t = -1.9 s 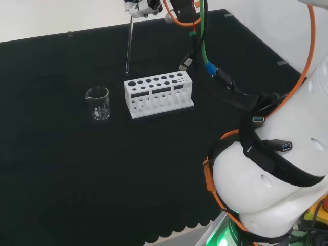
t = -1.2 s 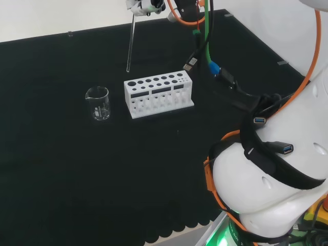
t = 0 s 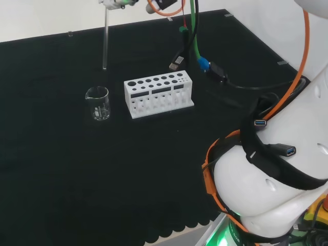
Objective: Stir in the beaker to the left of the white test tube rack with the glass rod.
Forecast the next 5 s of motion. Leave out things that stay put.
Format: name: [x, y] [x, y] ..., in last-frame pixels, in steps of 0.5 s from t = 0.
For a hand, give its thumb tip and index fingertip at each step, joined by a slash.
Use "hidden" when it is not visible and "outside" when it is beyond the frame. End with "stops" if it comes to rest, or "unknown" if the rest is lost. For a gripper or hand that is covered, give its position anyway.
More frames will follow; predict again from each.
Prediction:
glass rod: [106, 31] [99, 38] [97, 43] [95, 46] [94, 48] [92, 50] [95, 53] [102, 59] [104, 67] [101, 71] [95, 73]
robot hand: [108, 5]/[102, 1] [100, 12]/[94, 8] [98, 17]/[91, 13] [95, 21]/[88, 17] [94, 23]/[87, 19] [92, 25]/[86, 21] [95, 28]/[88, 24] [102, 34]/[95, 30] [105, 43]/[98, 39] [101, 49]/[94, 45] [94, 51]/[88, 47]

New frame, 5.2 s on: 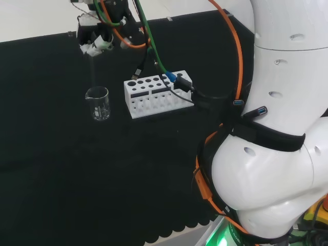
glass rod: [93, 74] [98, 70] [104, 75] [98, 77] [90, 71] [96, 72] [99, 75] [99, 77] [93, 76] [87, 75] [98, 75]
robot hand: [92, 52]/[85, 48] [99, 46]/[92, 42] [104, 52]/[97, 48] [98, 54]/[91, 50] [89, 48]/[82, 44] [95, 49]/[88, 45] [98, 53]/[91, 49] [97, 55]/[90, 51] [90, 54]/[84, 50] [84, 52]/[77, 49] [96, 52]/[89, 49]

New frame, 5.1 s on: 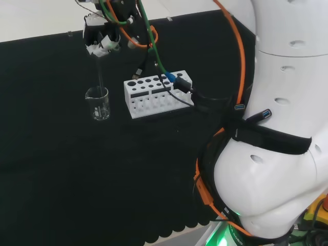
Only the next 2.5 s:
glass rod: [100, 75] [100, 80] [93, 79] [90, 76] [97, 73] [101, 72]
robot hand: [98, 52]/[91, 49] [98, 58]/[92, 54] [91, 57]/[84, 53] [88, 53]/[81, 50] [95, 50]/[88, 46] [99, 49]/[92, 45]

